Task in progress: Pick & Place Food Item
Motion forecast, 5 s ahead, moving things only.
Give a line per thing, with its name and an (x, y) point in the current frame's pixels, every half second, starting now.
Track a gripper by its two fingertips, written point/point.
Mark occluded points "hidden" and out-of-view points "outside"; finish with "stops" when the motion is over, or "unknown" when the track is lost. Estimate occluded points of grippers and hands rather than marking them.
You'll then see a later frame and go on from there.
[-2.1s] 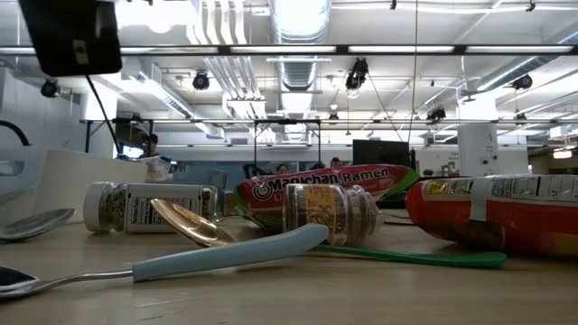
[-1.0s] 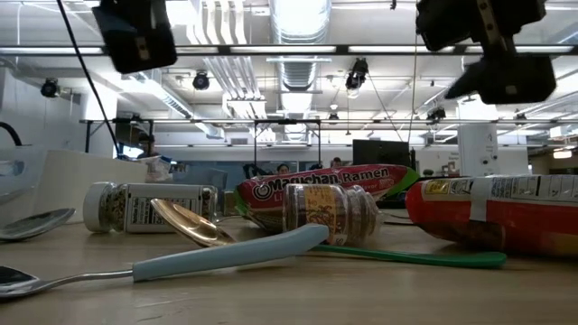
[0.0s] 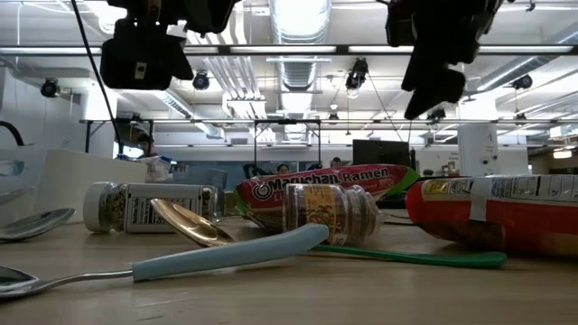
gray utensil: hidden hidden hidden hidden hidden hidden hidden (322, 101) (296, 21) hidden hidden
robot's left gripper: (185, 76)/(201, 30) (170, 73)/(179, 24) (145, 63)/(144, 15) (135, 72)/(133, 27) (134, 72)/(132, 27) (134, 72)/(133, 27) (148, 79)/(152, 39) (234, 58)/(249, 24) (283, 4)/outside outside outside
robot's right gripper: (404, 92)/(406, 118) (385, 162)/(385, 167) (365, 201)/(363, 203) (372, 238)/(365, 232) (363, 235)/(363, 235) (354, 219)/(355, 219) (347, 180)/(347, 180) (315, 86)/(315, 86) (297, 15)/(297, 15) outside outside

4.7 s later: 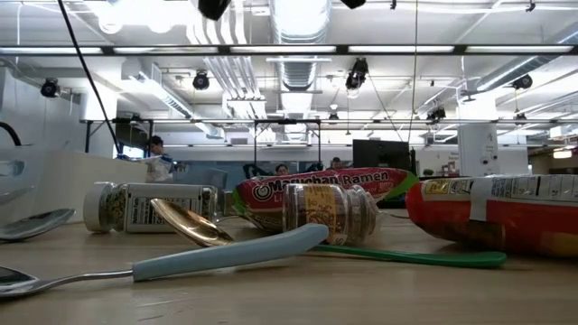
white plastic basket: (88, 187) (88, 187) (88, 187) (88, 187) (88, 187) (88, 187) (88, 187) (88, 187) (83, 187) (74, 187) (74, 187)
clear plastic container: (16, 187) (16, 187) (16, 187) (16, 187) (16, 187) (16, 187) (16, 187) (16, 187) (13, 183) (9, 156) (11, 162)
robot's left gripper: outside outside outside outside outside (82, 32)/(82, 32) outside outside outside outside outside

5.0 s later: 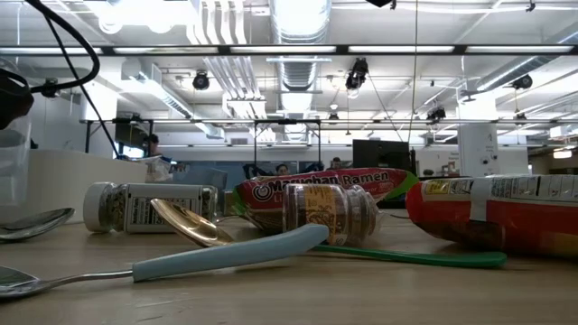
clear plastic container: (11, 162) (11, 170) (11, 181) stops
robot's left gripper: outside outside outside outside outside (107, 115)/(86, 87) (144, 161)/(119, 157) (147, 184)/(114, 180) (140, 201)/(99, 203) (136, 210)/(100, 214) (128, 218)/(101, 222)

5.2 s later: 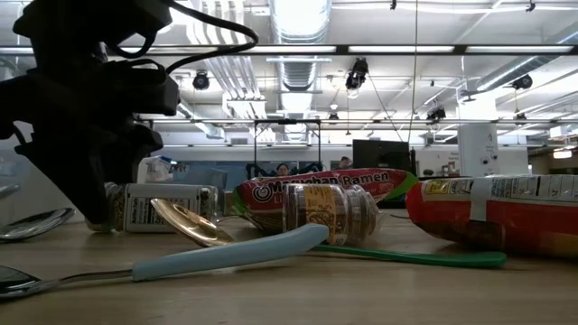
white-capped seasoning jar: (151, 208) (149, 208) (151, 165) (230, 11) hidden hidden hidden hidden hidden hidden hidden
robot's left gripper: (128, 217)/(102, 222) (125, 216)/(102, 219) (121, 172)/(101, 161) (199, 28)/outside outside outside outside outside outside outside outside

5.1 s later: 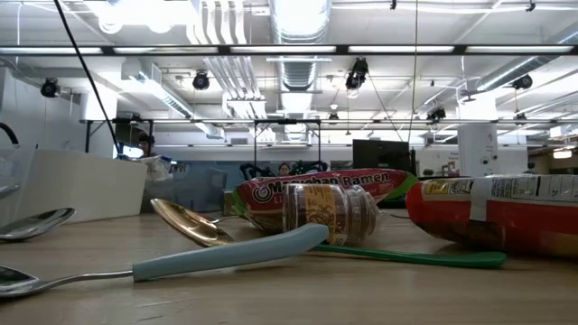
white-capped seasoning jar: hidden hidden hidden hidden (127, 27) (66, 125) (85, 143) (111, 148) (134, 157) (131, 173) (133, 177)
robot's left gripper: outside outside outside outside (127, 26)/(126, 9) (64, 109)/(77, 104) (87, 133)/(101, 127) (120, 136)/(115, 131) (135, 141)/(134, 139) (130, 162)/(130, 161) (133, 167)/(134, 167)

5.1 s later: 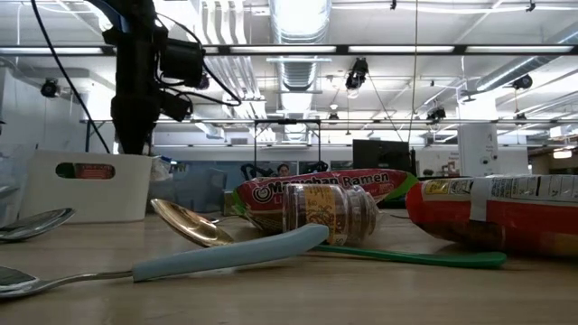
red-orange ramen packet: (501, 215) (501, 215) (501, 215) (501, 215) (501, 215) (501, 215) (499, 215) (491, 215) (491, 214) (489, 214) (486, 215)
robot's left gripper: (133, 167)/(134, 167) (123, 166)/(123, 165) (126, 137)/(137, 132) (184, 89)/(196, 52) (183, 76)/(194, 29) (181, 75)/(192, 25) (179, 73)/(189, 21) (183, 71)/(193, 19) stops
robot's right gripper: outside outside outside outside (433, 26)/(478, 75) (563, 88)/outside (537, 156)/outside (550, 168)/outside (550, 189)/outside (548, 193)/(565, 208) (511, 177)/(565, 226)

